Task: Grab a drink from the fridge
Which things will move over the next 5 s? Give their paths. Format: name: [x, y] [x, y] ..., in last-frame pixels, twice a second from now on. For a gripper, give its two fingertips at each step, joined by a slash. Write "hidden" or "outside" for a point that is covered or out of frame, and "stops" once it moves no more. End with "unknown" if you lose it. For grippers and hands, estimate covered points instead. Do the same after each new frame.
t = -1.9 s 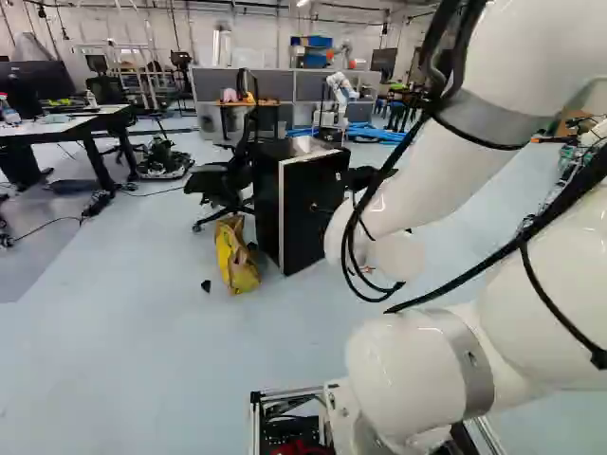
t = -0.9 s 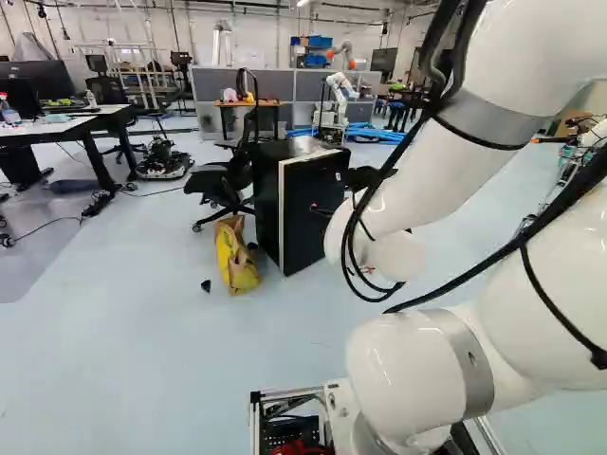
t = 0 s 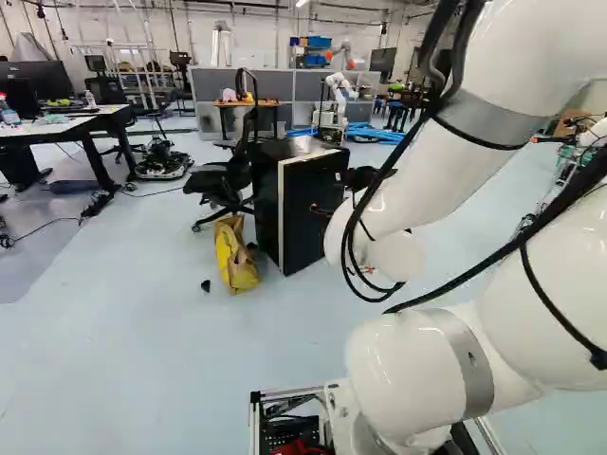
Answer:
black mini fridge door: [313, 211] [313, 212] [311, 214] [309, 215] [306, 218] [303, 220] [305, 222] [312, 223] [320, 225] [326, 227] [333, 229]

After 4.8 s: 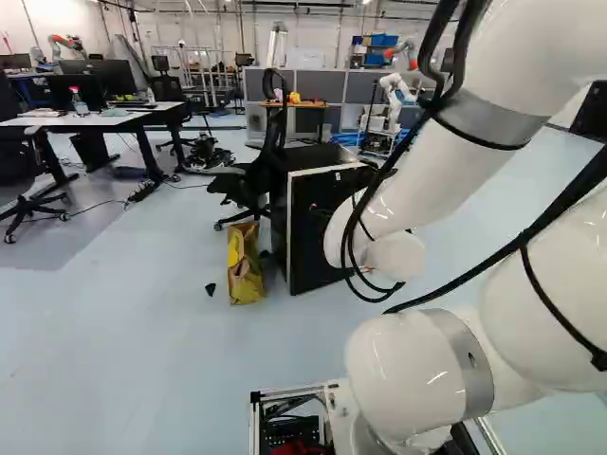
black mini fridge door: [330, 228] [336, 231] [343, 233] [351, 236] [358, 240] [358, 242] [358, 245] stops

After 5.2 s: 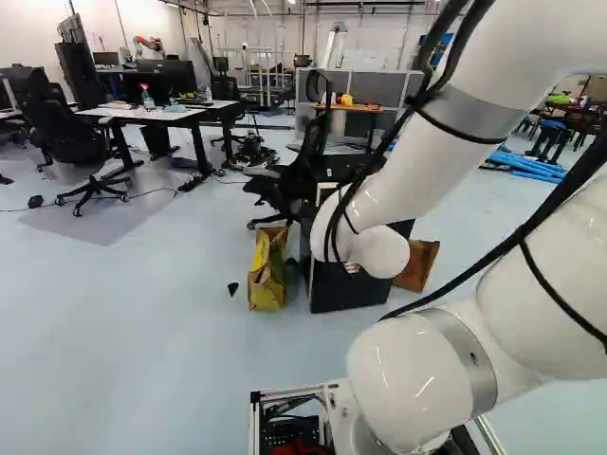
robot's right gripper: [306, 204]/[348, 204] [301, 199]/[342, 203] [298, 197]/[338, 204] [292, 199]/[331, 206] [290, 200]/[328, 207] [295, 200]/[332, 207] [300, 201]/[337, 209] [304, 202]/[339, 210] [307, 199]/[342, 209] [306, 196]/[340, 206] [308, 193]/[340, 205]

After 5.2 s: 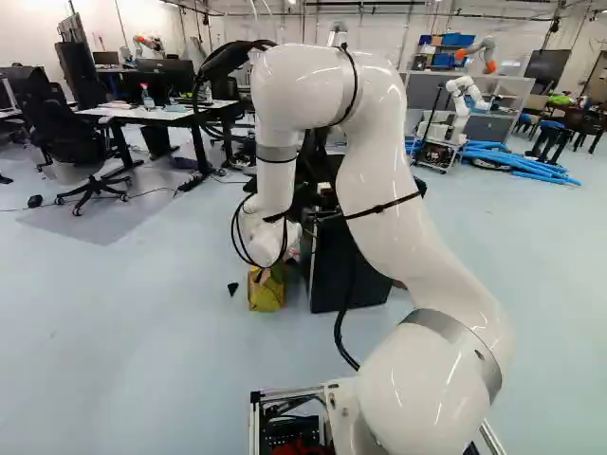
robot's right gripper: [309, 193]/[341, 205] [312, 192]/[343, 206] [315, 194]/[345, 208] [315, 193]/[345, 208] [316, 193]/[345, 209] [317, 193]/[346, 209] [321, 194]/[349, 210] [325, 195]/[353, 211] [328, 196]/[356, 214] [332, 200]/[360, 218] [337, 204]/[365, 223]

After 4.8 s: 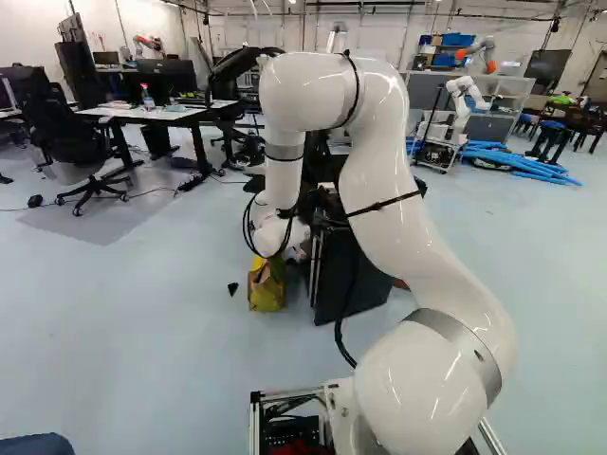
black mini fridge door: [363, 257] [365, 261] [368, 265] [374, 273] [380, 279] [391, 283] [401, 286] [413, 288] [425, 287] [436, 284] [448, 281]
robot's right gripper: [335, 202]/[363, 221] [340, 207]/[369, 226] [348, 213]/[377, 234] [361, 218]/[389, 241] [377, 225]/[405, 252] [395, 234]/[419, 267] [411, 238]/[427, 274] [427, 243]/[432, 281] [444, 243]/[441, 280] [460, 243]/[450, 277] [475, 243]/[458, 275]

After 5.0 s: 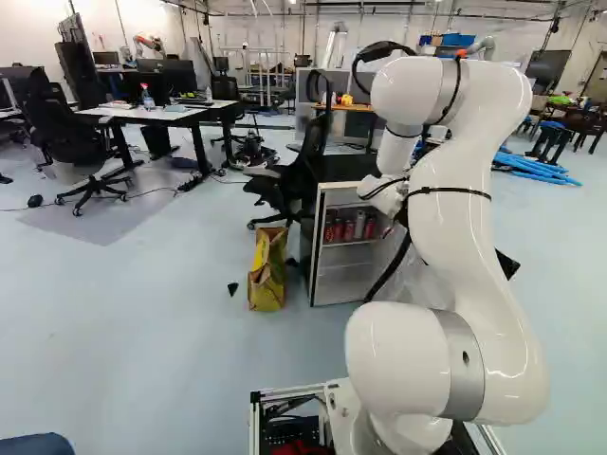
black mini fridge door: [448, 281] [456, 277] [460, 275] stops
robot's right gripper: [475, 243]/[458, 275] [489, 243]/[467, 273] [498, 243]/[473, 272] [497, 244]/[478, 276] [491, 233]/[492, 269] [475, 222]/[494, 257] [452, 214]/[484, 244] [430, 206]/[468, 231] [406, 199]/[445, 217] [382, 202]/[419, 214] [363, 207]/[399, 214]

